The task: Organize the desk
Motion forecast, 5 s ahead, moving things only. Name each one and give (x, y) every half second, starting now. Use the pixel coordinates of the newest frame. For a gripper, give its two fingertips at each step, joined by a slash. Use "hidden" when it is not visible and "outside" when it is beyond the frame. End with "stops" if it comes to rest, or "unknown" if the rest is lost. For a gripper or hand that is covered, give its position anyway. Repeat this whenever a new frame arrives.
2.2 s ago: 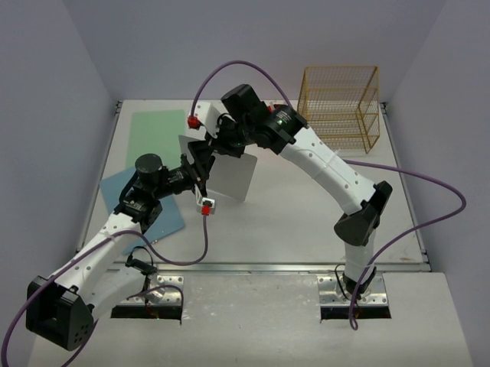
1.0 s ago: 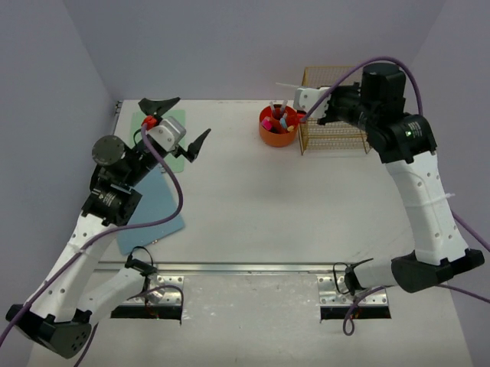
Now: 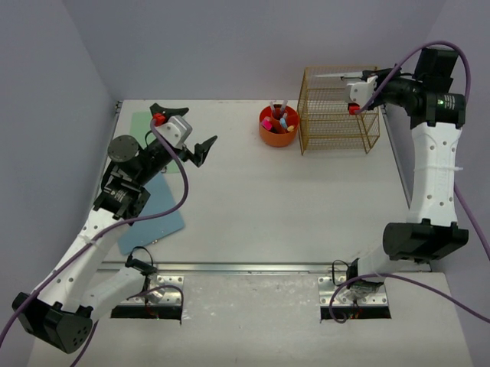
white clipboard: (352, 75) (345, 84) (345, 86) (346, 78) stops
robot's left gripper: (190, 109)/(215, 135) (192, 110)/(216, 136) (192, 111)/(217, 138) (193, 112)/(217, 138) (192, 111)/(217, 132) (187, 119)/(209, 134) (149, 159)/(162, 166) (145, 179)/(155, 188) (152, 163)/(159, 177) (132, 152)/(150, 162) (137, 161)/(155, 168)
robot's right gripper: (363, 75)/(363, 74) (358, 84)/(358, 83) (358, 90)/(359, 81) (362, 62)/(367, 45) (364, 52)/(377, 30) (354, 86)/(373, 61) (335, 140)/(354, 117) (330, 153)/(347, 131) (300, 163)/(310, 152) (222, 179)/(228, 181) (195, 202)/(201, 204)

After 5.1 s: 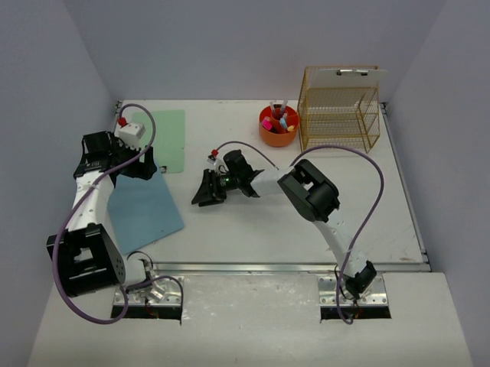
blue clipboard: (141, 205) (141, 205) (146, 204) (192, 169) (193, 145) (191, 143) (189, 143) (191, 151) (208, 149) (225, 158) (229, 161)
robot's left gripper: (137, 161)/(155, 168) (138, 161)/(156, 168) (138, 161)/(156, 168) (139, 151)/(162, 166) (153, 167)/(168, 196) (161, 164)/(169, 191) (184, 159)/(185, 165) (185, 158)/(186, 159) (192, 147)/(193, 148) (207, 154)/(208, 155) (211, 157)/(211, 159)
robot's right gripper: (193, 203)/(198, 205) (175, 210)/(179, 211) (168, 215)/(168, 215) (217, 171)/(217, 171) (219, 149)/(219, 149) (219, 149)/(219, 149) (215, 155)/(215, 155) (231, 138)/(233, 147) (275, 123)/(278, 113) (233, 182)/(228, 174) (222, 175)/(216, 167)

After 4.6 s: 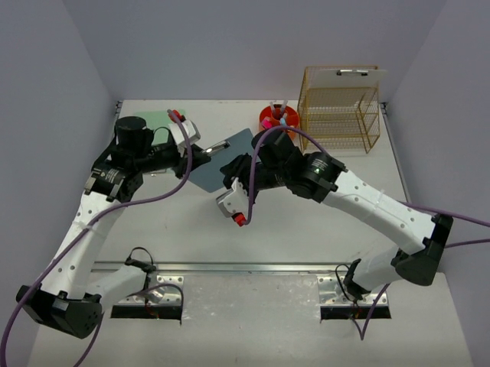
blue clipboard: (227, 160) (229, 162) (231, 164) (232, 164) (233, 167) (233, 193) (233, 193) (233, 193) (232, 192) (230, 187) (230, 177)
robot's left gripper: (209, 155)/(210, 156) (211, 158)/(211, 159) (215, 159)/(216, 160) (215, 159)/(215, 160) (209, 143)/(220, 170) (201, 139)/(218, 168) (196, 152)/(216, 175) (200, 173)/(217, 193) (200, 172)/(218, 192) (196, 178)/(213, 199) (204, 192)/(212, 219)
robot's right gripper: (226, 179)/(221, 171) (224, 175)/(218, 166) (221, 168)/(214, 159) (215, 160)/(212, 155) (223, 155)/(223, 155) (236, 161)/(236, 161) (276, 224)/(270, 213) (281, 219)/(279, 212) (271, 218)/(270, 213) (266, 203)/(266, 203) (264, 191)/(264, 191)

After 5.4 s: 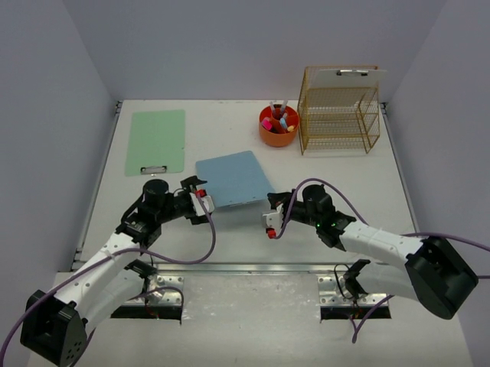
blue clipboard: (234, 179) (241, 174) (242, 170) (242, 171) (248, 171) (268, 153) (298, 128) (334, 116) (348, 110) (346, 99) (350, 96)
robot's left gripper: (209, 183)/(215, 206) (222, 193)/(222, 193) (224, 185)/(224, 185) (226, 189)/(226, 189) (220, 172)/(229, 200) (195, 147)/(220, 166) (204, 155)/(227, 171) (212, 154)/(234, 170) stops
robot's right gripper: (266, 197)/(266, 197) (264, 198)/(264, 198) (258, 201)/(258, 182) (239, 196)/(238, 187) (244, 193)/(244, 193) (262, 160)/(262, 160) (308, 135)/(308, 134) (327, 114)/(327, 114) (344, 106)/(345, 105) (345, 99)/(345, 99) (351, 98)/(351, 97)

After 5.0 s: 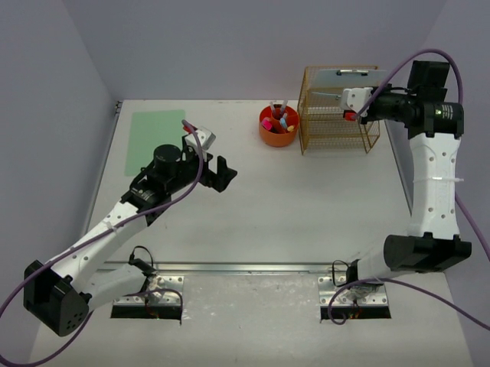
blue clipboard: (350, 96) (351, 100) (352, 104) stops
robot's left gripper: (214, 156)/(235, 172) (214, 156)/(235, 172) (207, 154)/(229, 168) (172, 147)/(198, 155) (156, 153)/(168, 170) (152, 160)/(157, 176) (160, 161)/(161, 168) (172, 164)/(172, 164) (175, 146)/(177, 148) (167, 156)/(168, 159) (165, 162)/(165, 165)
robot's right gripper: (351, 98)/(351, 97) (347, 100)/(347, 100) (347, 100)/(347, 100) (350, 97)/(357, 71) (348, 107)/(361, 72) (337, 133)/(350, 102) (335, 138)/(348, 106) (317, 139)/(331, 109) (306, 136)/(321, 109) (306, 140)/(321, 114) (307, 141)/(322, 115)

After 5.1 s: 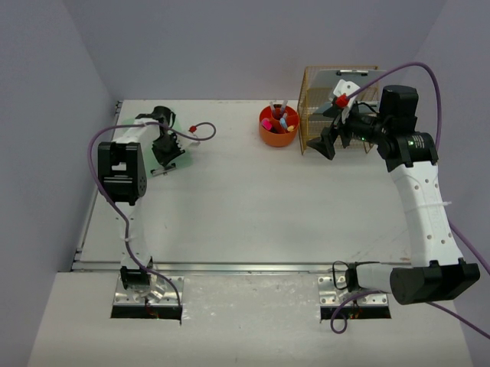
green clipboard: (156, 144) (155, 143) (155, 143) (158, 140) (162, 135) (184, 123) (193, 182) (195, 191) stops
robot's left gripper: (164, 162)/(165, 165) (164, 164)/(164, 165) (161, 165)/(162, 169) (162, 167)/(162, 168) (178, 161)/(178, 161) (180, 98)/(180, 98) (195, 95)/(195, 95) (180, 112)/(193, 112) (160, 142)/(175, 140) (147, 155)/(166, 150) (145, 154)/(165, 149)
robot's right gripper: (307, 142)/(322, 115) (307, 142)/(322, 115) (307, 145)/(321, 118) (307, 146)/(321, 119) (303, 140)/(318, 117) (296, 112)/(316, 99) (248, 111)/(265, 106) (252, 152)/(269, 151) (236, 196)/(255, 198) (223, 192)/(241, 192) (233, 198)/(238, 197)

